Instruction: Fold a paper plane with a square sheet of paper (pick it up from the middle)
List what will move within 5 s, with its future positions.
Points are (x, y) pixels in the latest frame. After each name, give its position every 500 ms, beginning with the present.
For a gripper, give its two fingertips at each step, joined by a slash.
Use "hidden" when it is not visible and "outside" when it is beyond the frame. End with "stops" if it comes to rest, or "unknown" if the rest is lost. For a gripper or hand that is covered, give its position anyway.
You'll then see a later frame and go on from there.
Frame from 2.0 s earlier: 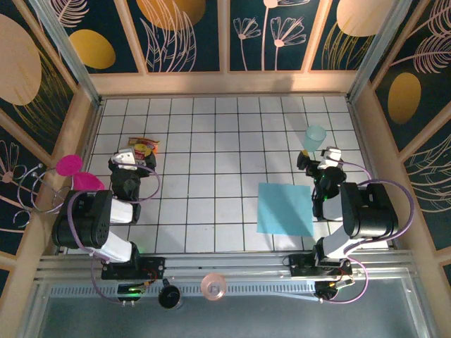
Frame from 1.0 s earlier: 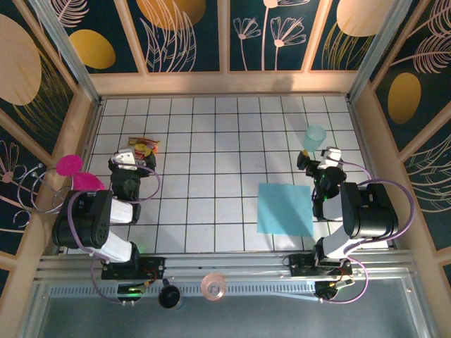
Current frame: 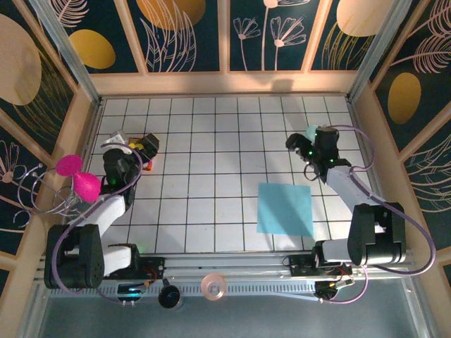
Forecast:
light blue paper sheet: (285, 209) (285, 209) (283, 207) (263, 182) (244, 167) (244, 167) (244, 167) (243, 166) (241, 165) stops
robot's left gripper: (133, 144)/(151, 135) (165, 143)/(180, 135) (173, 147)/(188, 137) (175, 150)/(190, 139) (180, 153)/(194, 143) (217, 155)/(231, 149) (226, 161)/(240, 157) (227, 165)/(242, 160) (226, 164)/(243, 159) (225, 163)/(240, 159) (224, 163)/(238, 160)
robot's right gripper: (291, 141)/(308, 153) (269, 173)/(284, 184) (258, 186)/(273, 196) (238, 159)/(252, 169) (231, 142)/(242, 152) (254, 153)/(262, 160) (255, 160)/(263, 166) (256, 160)/(263, 165) (252, 160)/(258, 164) (245, 159)/(249, 163) (245, 161)/(248, 164)

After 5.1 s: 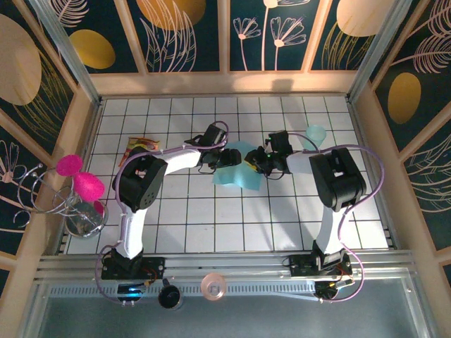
light blue paper sheet: (238, 165) (241, 166) (240, 166) (239, 165) (235, 164) (233, 164) (230, 166) (230, 166) (229, 166) (226, 165) (223, 164)
robot's left gripper: (223, 164)/(237, 161) (223, 164)/(236, 161) (222, 164)/(237, 162) (224, 164)/(240, 162) (223, 163)/(239, 162) (222, 163)/(238, 161) (214, 163)/(232, 160) (219, 165)/(239, 163) (219, 165)/(238, 161) (218, 164)/(233, 160) (217, 164)/(226, 162)
robot's right gripper: (245, 160)/(248, 164) (255, 160)/(260, 163) (256, 162)/(260, 166) (255, 162)/(259, 166) (246, 161)/(249, 164) (246, 161)/(248, 164) (247, 161)/(250, 164) (247, 162)/(251, 164) (245, 162)/(248, 165) (240, 162)/(242, 164) (241, 161)/(243, 164)

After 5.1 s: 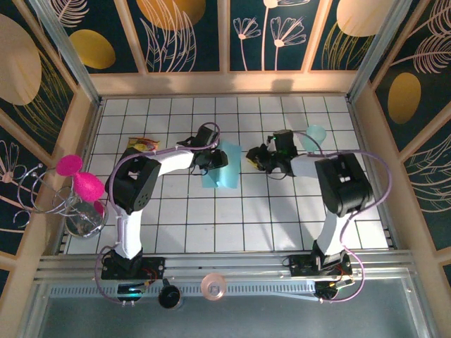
light blue paper sheet: (223, 164) (230, 149) (235, 143) (232, 150) (226, 159) (223, 166) (222, 168) (220, 168) (219, 168) (216, 169) (214, 169)
robot's left gripper: (217, 164)/(224, 162) (225, 142)/(231, 140) (230, 142)/(234, 139) (229, 145)/(233, 143) (221, 161)/(225, 159) (215, 165)/(219, 164) (213, 168)/(217, 166) (206, 168)/(216, 165) (203, 171)/(215, 167) (203, 171)/(212, 169) (202, 172)/(210, 170)
robot's right gripper: (246, 157)/(248, 160) (251, 142)/(256, 149) (243, 141)/(247, 147) (242, 145)/(245, 149) (247, 152)/(252, 157) (229, 159)/(233, 161) (228, 165)/(230, 167) (228, 165)/(230, 167) (228, 165)/(230, 167) (227, 162)/(230, 164) (229, 157)/(232, 158)

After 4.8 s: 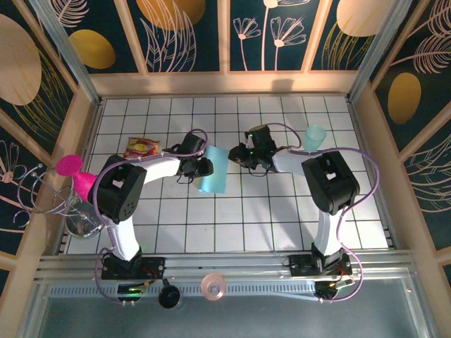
robot's left gripper: (202, 172)/(209, 170) (202, 172)/(211, 171) (202, 173)/(211, 171) (202, 173)/(211, 172) (202, 173)/(212, 172) (202, 173)/(212, 173) (202, 173)/(212, 173) (202, 173)/(212, 173) (202, 172)/(212, 171) (198, 163)/(208, 162) (214, 166)/(217, 165)
robot's right gripper: (229, 157)/(231, 159) (230, 156)/(233, 158) (230, 156)/(232, 158) (230, 157)/(232, 158) (228, 160)/(230, 161) (222, 165)/(224, 166) (221, 167)/(223, 168) stops

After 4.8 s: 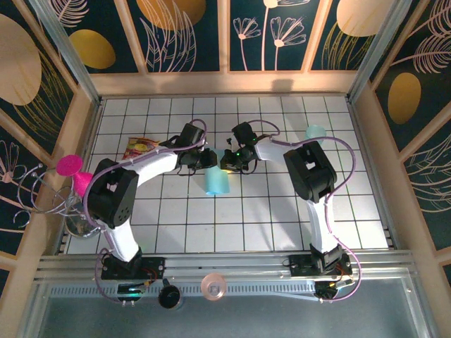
robot's left gripper: (209, 163)/(214, 162) (217, 170)/(218, 169) (215, 172)/(217, 172) (209, 174)/(211, 174) (201, 170)/(203, 170) (215, 169)/(217, 168) (197, 167)/(199, 166) (213, 164)/(214, 164) (205, 162)/(206, 161) (204, 156)/(205, 155) (209, 156)/(211, 155)

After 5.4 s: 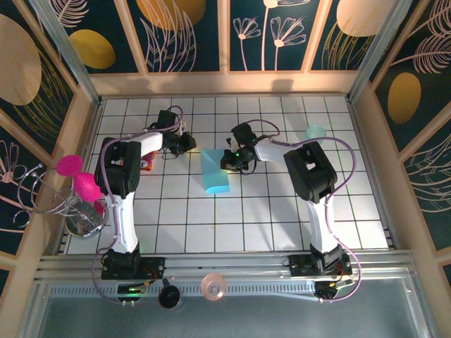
light blue paper sheet: (215, 170) (215, 170) (216, 169) (218, 167) (219, 165) stops
robot's left gripper: (193, 147)/(194, 147) (210, 149)/(212, 148) (197, 144)/(199, 143) (203, 149)/(205, 149) (208, 160)/(209, 159) (208, 159)/(209, 159) (208, 159)/(209, 159) (208, 159)/(209, 159) (208, 159)/(209, 159) (208, 157)/(209, 157) (207, 155)/(209, 154)
robot's right gripper: (224, 171)/(225, 171) (224, 171)/(225, 171) (224, 168)/(225, 168) (224, 162)/(225, 162) (226, 159)/(227, 159) (224, 156)/(225, 156) (208, 168)/(208, 168) (211, 174)/(211, 174) (212, 176)/(212, 176) (220, 186)/(220, 186) (226, 158)/(226, 158)

